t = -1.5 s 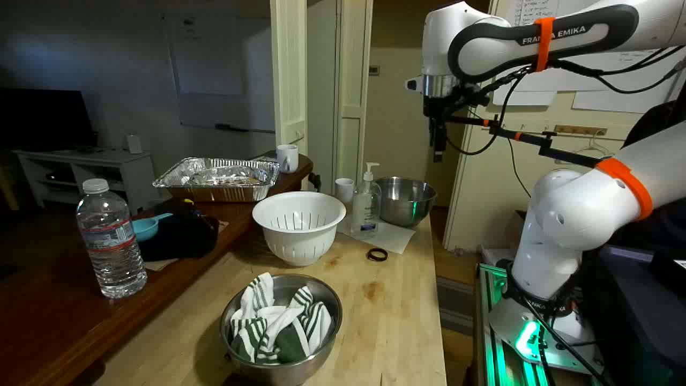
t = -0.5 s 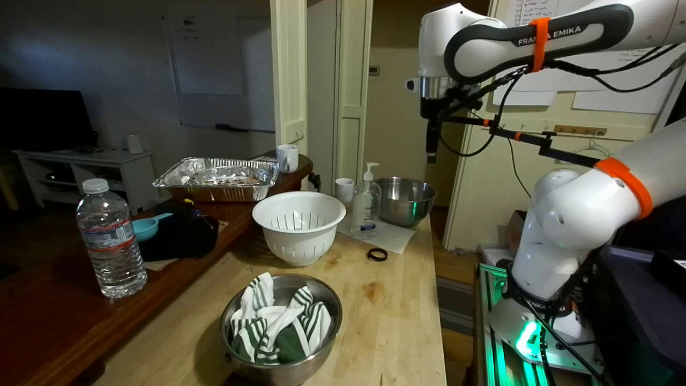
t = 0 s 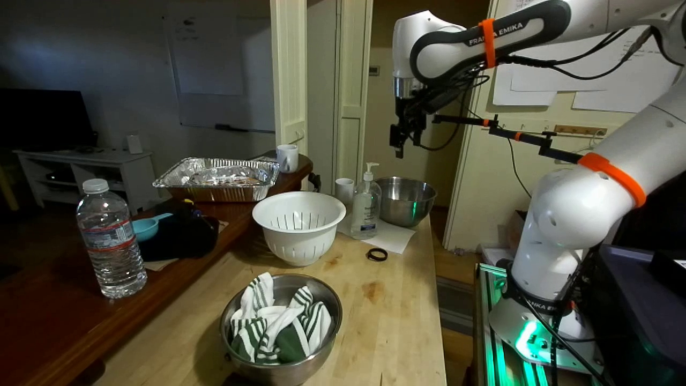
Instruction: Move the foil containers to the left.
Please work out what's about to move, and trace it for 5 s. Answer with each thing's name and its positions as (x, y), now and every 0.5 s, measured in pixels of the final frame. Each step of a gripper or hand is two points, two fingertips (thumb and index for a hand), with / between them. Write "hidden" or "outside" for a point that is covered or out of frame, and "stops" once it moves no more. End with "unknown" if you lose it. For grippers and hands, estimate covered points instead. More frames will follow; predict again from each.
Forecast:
human hand: outside outside outside (679, 217)/(673, 234) (668, 226)/(660, 243) (671, 216)/(666, 234) (675, 205)/(672, 224) (677, 211)/(674, 229) (679, 223)/(675, 240) (680, 221)/(676, 238) (681, 218)/(676, 235)
gripper: (416, 145)/(400, 157) (394, 130)/(371, 135) (393, 129)/(369, 134) (362, 142)/(333, 143) (337, 158)/(310, 158) (330, 159)/(303, 158) (311, 172)/(286, 168) (292, 165)/(265, 159) (285, 178)/(258, 172) (280, 185)/(260, 182) (272, 183)/(267, 182)

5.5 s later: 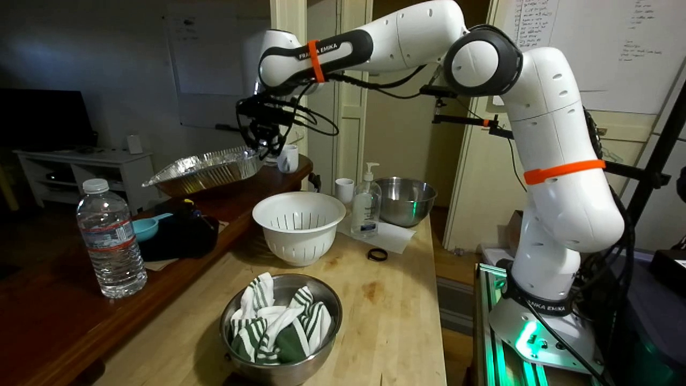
aluminium foil containers: (206, 172) (189, 135) (174, 114) (124, 102) (51, 85) (20, 68) (5, 71) hidden hidden hidden hidden
human hand: outside outside outside (684, 153)/(683, 168) outside outside outside outside outside outside (609, 127)/(615, 139)
gripper: (262, 163)/(258, 162) (252, 129)/(247, 128) (243, 114)/(238, 112) (220, 106)/(214, 104) (144, 91)/(136, 88) (75, 78)/(64, 73) (18, 73)/(3, 67) (22, 67)/(8, 61) outside outside outside

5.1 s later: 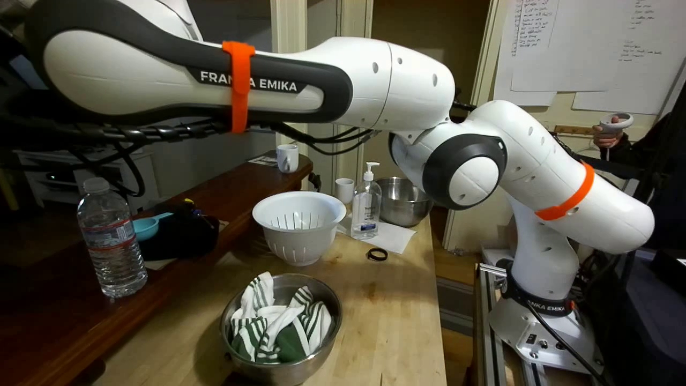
human hand: (609, 127)/(615, 139) (597, 144)/(586, 154) (605, 150)/(594, 158) (603, 147)/(594, 156) (600, 152)/(591, 159) (600, 157)/(591, 161) outside outside outside (610, 139)/(600, 146) (593, 107)/(582, 118)
gripper: outside outside outside outside outside outside (10, 295)/outside (14, 326)/(2, 324) (33, 337)/outside (52, 299)/outside (25, 202)/outside

